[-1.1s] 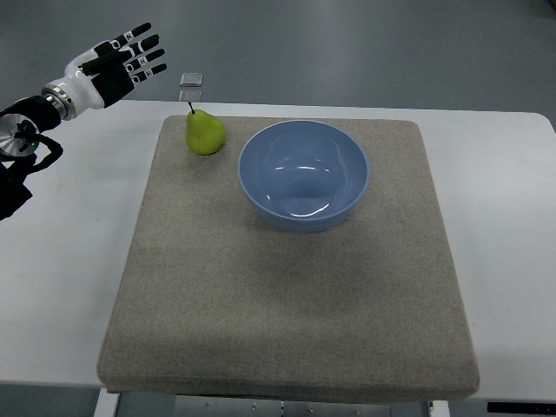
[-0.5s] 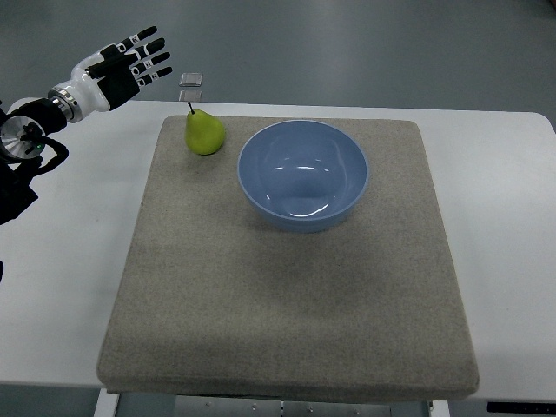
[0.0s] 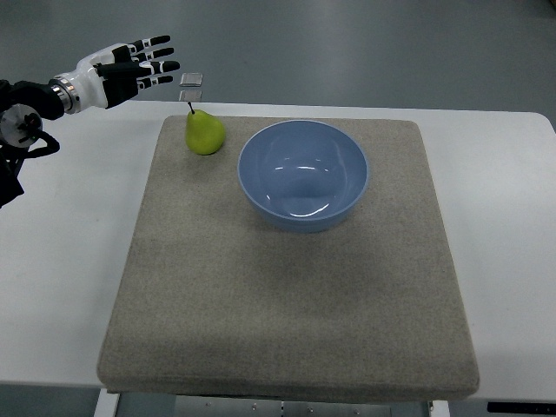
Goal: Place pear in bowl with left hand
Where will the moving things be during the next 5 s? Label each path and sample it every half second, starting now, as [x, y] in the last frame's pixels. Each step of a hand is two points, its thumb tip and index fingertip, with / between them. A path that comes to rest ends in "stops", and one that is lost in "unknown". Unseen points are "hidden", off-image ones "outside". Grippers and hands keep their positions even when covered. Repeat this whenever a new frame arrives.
green pear: [205, 133] [205, 133] [205, 133] [205, 133] [205, 134] [202, 120] [198, 96] [207, 94] [255, 126] [287, 147] [292, 154]
black and white robot hand: [178, 65]/[169, 38] [201, 112]/[209, 58] [195, 140]/[213, 85] [197, 154]/[217, 98] [202, 159]/[222, 109] [202, 144]/[218, 101] [201, 119]/[214, 80] [207, 119]/[228, 79] [247, 152]/[281, 114] [275, 173]/[315, 137] [280, 180]/[318, 144]

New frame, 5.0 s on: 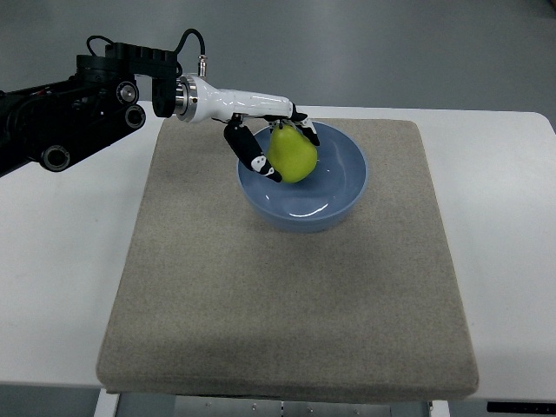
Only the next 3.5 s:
green pear: [292, 154] [306, 200] [309, 195] stops
black and white robot hand: [280, 180]/[318, 144] [272, 187]/[326, 129] [262, 124]/[296, 55] [237, 65]/[251, 9] [191, 12]/[188, 1] [168, 2]/[159, 0] [162, 13]/[153, 6] [159, 25]/[150, 13]

